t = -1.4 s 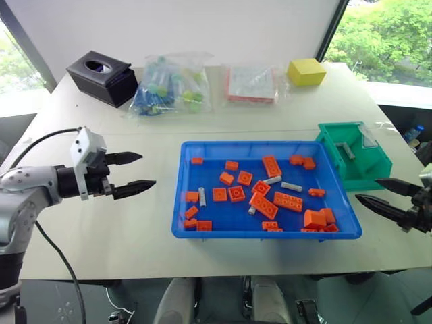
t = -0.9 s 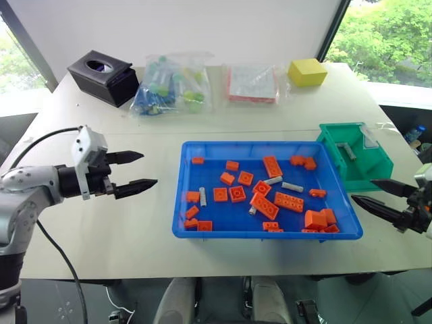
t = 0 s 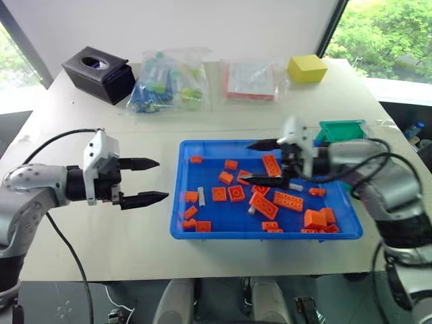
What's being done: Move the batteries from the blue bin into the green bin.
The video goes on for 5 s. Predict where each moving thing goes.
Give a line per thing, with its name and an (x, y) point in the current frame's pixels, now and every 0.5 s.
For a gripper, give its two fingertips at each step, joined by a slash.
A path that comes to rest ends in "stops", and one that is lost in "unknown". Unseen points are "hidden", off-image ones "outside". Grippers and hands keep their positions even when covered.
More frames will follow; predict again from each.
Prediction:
grey battery: (201, 196) (199, 196) (196, 195) (196, 195) (197, 193) (199, 186) (200, 184) (201, 182) (199, 182) (199, 183) (228, 162)
grey battery: (292, 186) hidden hidden hidden hidden hidden hidden hidden hidden hidden (283, 182)
grey battery: (272, 180) hidden hidden hidden hidden hidden (264, 178) stops
square orange brick: (219, 194) (216, 193) (213, 193) (212, 192) (212, 192) (212, 192) (212, 192) (211, 185) (211, 182) (210, 182) (214, 185)
long orange brick: (288, 201) (285, 200) (281, 198) stops
left gripper: (160, 164)/(169, 194) (156, 169)/(166, 200) (153, 173)/(163, 205) (152, 170)/(162, 203) (154, 164)/(164, 197) (157, 161)/(166, 193) (158, 159)/(167, 190) (159, 158)/(168, 189) (160, 156)/(170, 188) (161, 154)/(171, 185) (167, 158)/(176, 189)
right gripper: (246, 146)/(238, 178) (224, 161)/(221, 191) (202, 175)/(205, 204) (191, 180)/(197, 207) (194, 182)/(198, 204) (196, 179)/(200, 204) (199, 172)/(200, 198) (201, 168)/(201, 194) (201, 170)/(201, 193) (200, 174)/(201, 193) (232, 153)/(227, 172)

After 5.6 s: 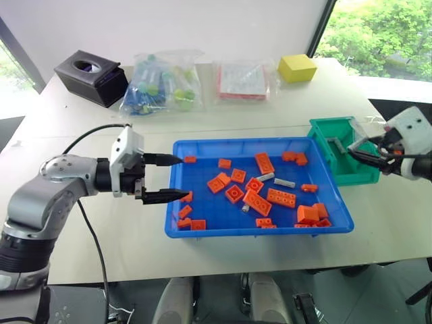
grey battery: (356, 144) (347, 164) hidden (347, 164) (347, 164) hidden hidden hidden hidden hidden hidden
long orange brick: (257, 203) (261, 204) (261, 204) (261, 204) (260, 204) (237, 159) (220, 165) (213, 167) stops
left gripper: (184, 161)/(190, 193) (186, 161)/(192, 194) (188, 159)/(194, 191) (190, 162)/(195, 196) (192, 164)/(196, 199) (193, 160)/(196, 194) (194, 160)/(197, 194) (194, 159)/(198, 193) (194, 157)/(198, 192) (194, 155)/(198, 190) (192, 154)/(197, 188)
right gripper: (365, 138)/(348, 150) (365, 139)/(339, 158) (289, 163)/(273, 185) (264, 196)/(248, 219) (264, 198)/(254, 210) (242, 155)/(230, 165) (251, 163)/(251, 187) (251, 178)/(259, 207) (248, 186)/(254, 216) (248, 178)/(257, 207) (245, 188)/(254, 218)

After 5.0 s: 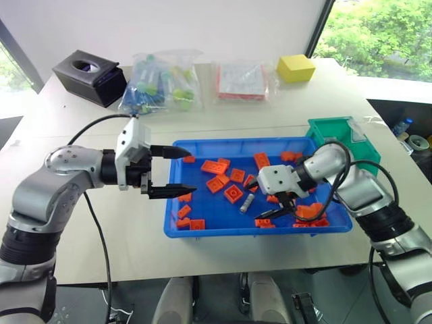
grey battery: (247, 203) (250, 182) (255, 155) (293, 137) (322, 150) hidden hidden hidden (346, 161) (345, 161) hidden
grey battery: hidden hidden (287, 190) (289, 191) (288, 190) (288, 190) (288, 190) (289, 190) (290, 189) (290, 182) (293, 156)
square orange brick: (251, 183) (255, 181) (259, 179) (263, 178) stops
long orange brick: (281, 197) (282, 198) (283, 198) (286, 200) (285, 199) (286, 198) (284, 198) (285, 199) (288, 202) (289, 212) (289, 212)
left gripper: (192, 154)/(197, 188) (192, 152)/(197, 186) (192, 150)/(198, 184) (193, 150)/(198, 184) (195, 150)/(200, 184) (196, 149)/(201, 183) (195, 148)/(201, 182) (194, 147)/(201, 181) stops
right gripper: (245, 188)/(254, 218) (249, 172)/(255, 194) (257, 151)/(257, 162) (292, 133)/(286, 146) (309, 141)/(301, 164) (313, 156)/(303, 185) (293, 170)/(286, 197) (295, 168)/(287, 192) (295, 169)/(288, 193) (295, 178)/(293, 193) (299, 155)/(296, 163)

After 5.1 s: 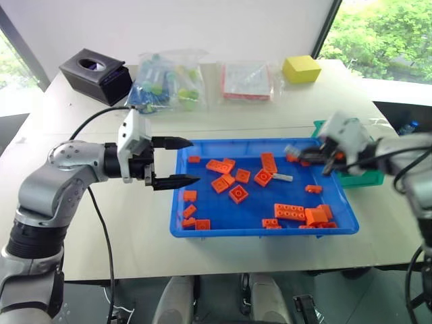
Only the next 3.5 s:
grey battery: (294, 151) (351, 145) (347, 166) hidden hidden (348, 166) stops
grey battery: (282, 178) (280, 176) (281, 177) (285, 173) (305, 156) (342, 131) (341, 141) (340, 148)
left gripper: (194, 144)/(200, 178) (195, 144)/(201, 179) (195, 144)/(201, 178) (195, 142)/(202, 176) (194, 142)/(201, 176) (194, 142)/(201, 176) (183, 141)/(191, 173) (175, 141)/(183, 171)
right gripper: (300, 151)/(297, 157) (356, 138)/(349, 145) (333, 139)/(319, 150) (286, 168)/(280, 182) (307, 152)/(301, 161) (343, 128)/(335, 134) (356, 146)/(344, 158) (367, 159)/(350, 178)

